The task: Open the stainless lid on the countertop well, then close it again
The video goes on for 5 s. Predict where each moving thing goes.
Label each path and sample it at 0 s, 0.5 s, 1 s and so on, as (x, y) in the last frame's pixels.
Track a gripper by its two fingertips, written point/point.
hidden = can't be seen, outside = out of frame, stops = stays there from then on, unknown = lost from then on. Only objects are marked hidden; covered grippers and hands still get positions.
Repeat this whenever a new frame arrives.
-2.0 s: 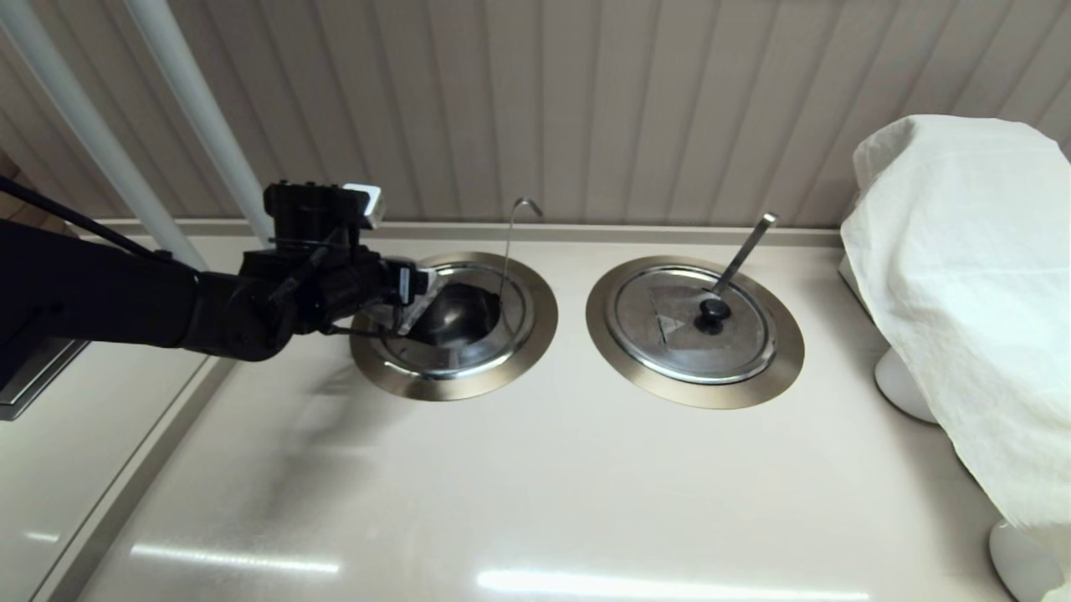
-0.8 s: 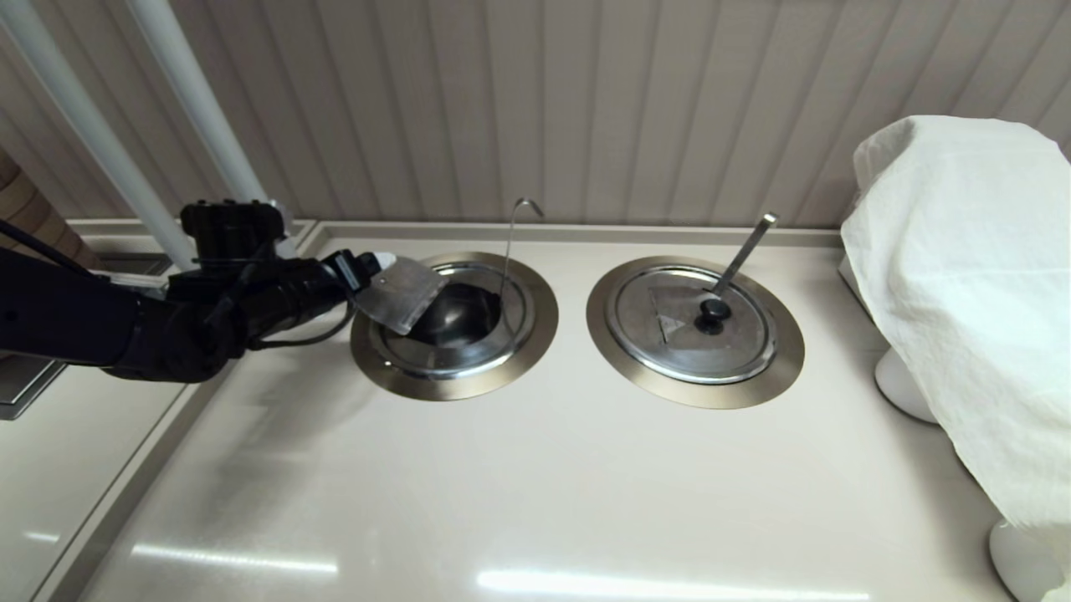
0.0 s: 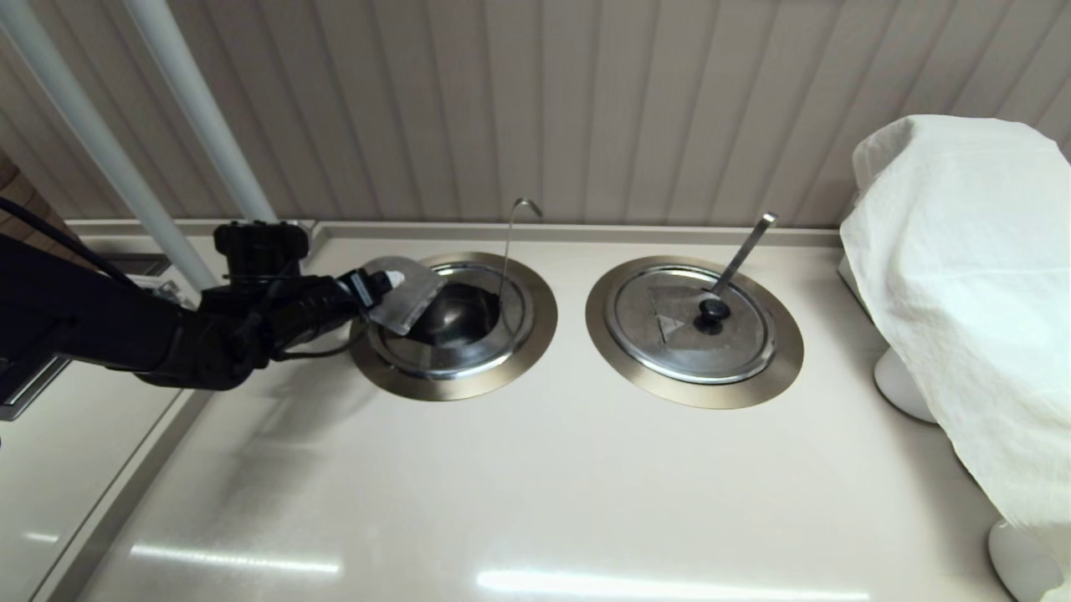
robot's left gripper: (337, 304)/(396, 276) (338, 308)/(394, 279) (340, 312)/(392, 278) (349, 309)/(397, 272) (348, 307)/(396, 270) (348, 304)/(396, 266) (355, 290)/(398, 251) (359, 292)/(401, 253) (306, 278)/(344, 238) (322, 296)/(355, 260) (344, 315)/(374, 281)

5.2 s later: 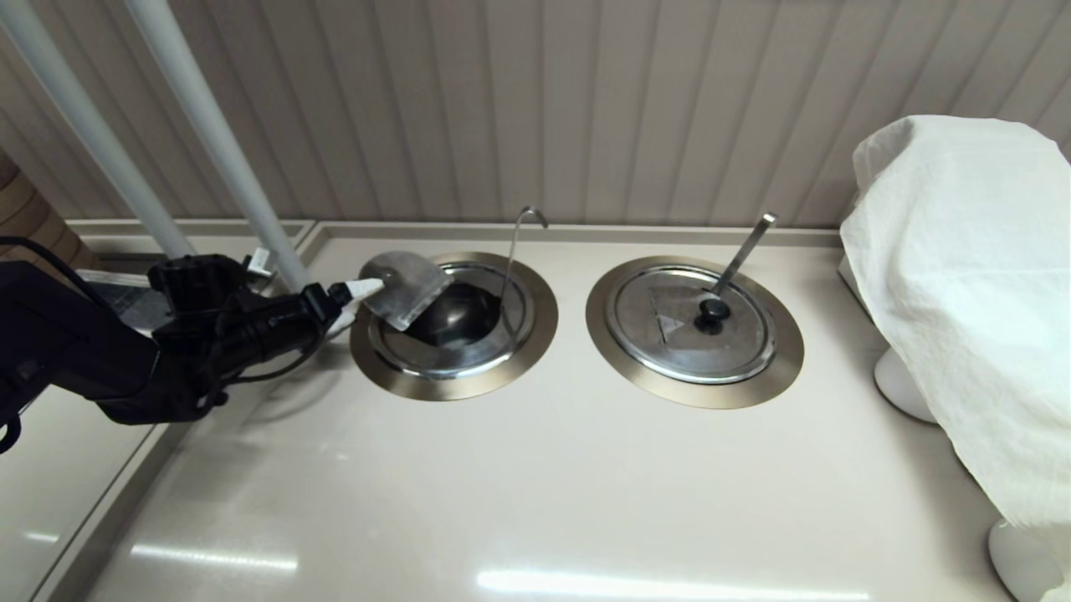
hinged stainless lid with black knob: (402, 289) (403, 288) (404, 285) (407, 282) (419, 278) (436, 286) (464, 313) stops
robot's left gripper: (350, 315)/(380, 281) (357, 293)/(378, 256) (363, 296)/(384, 259) (370, 292)/(391, 257) (383, 282)/(402, 247) (396, 274)/(416, 239) (398, 273)/(419, 237) (399, 276)/(421, 238) (387, 245)/(402, 222) (257, 213)/(259, 212) outside

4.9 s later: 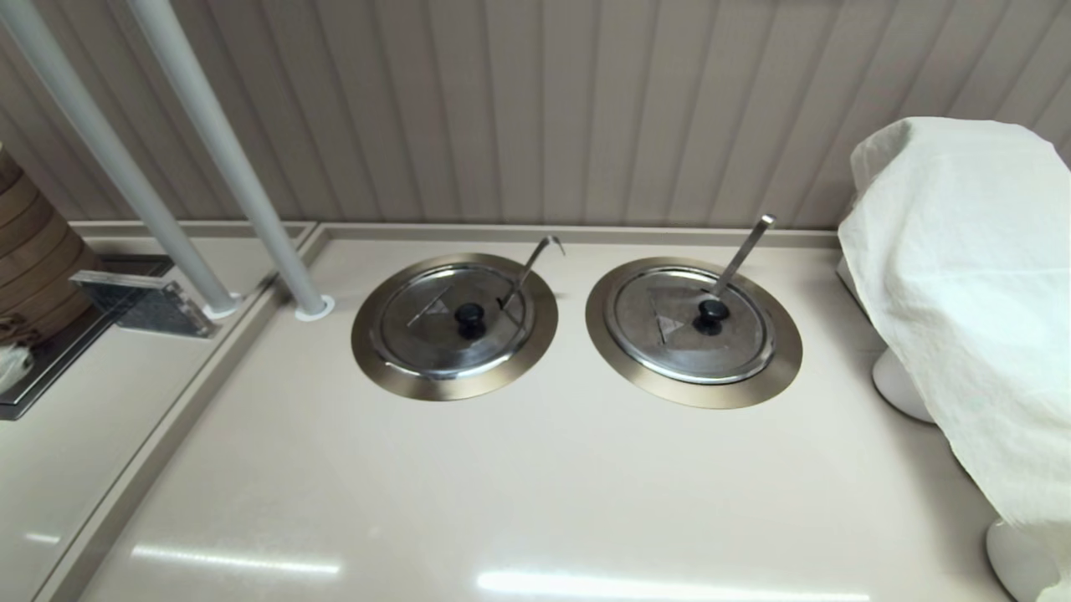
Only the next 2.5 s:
robot's left gripper: (10, 356)/(14, 357) outside outside outside stops

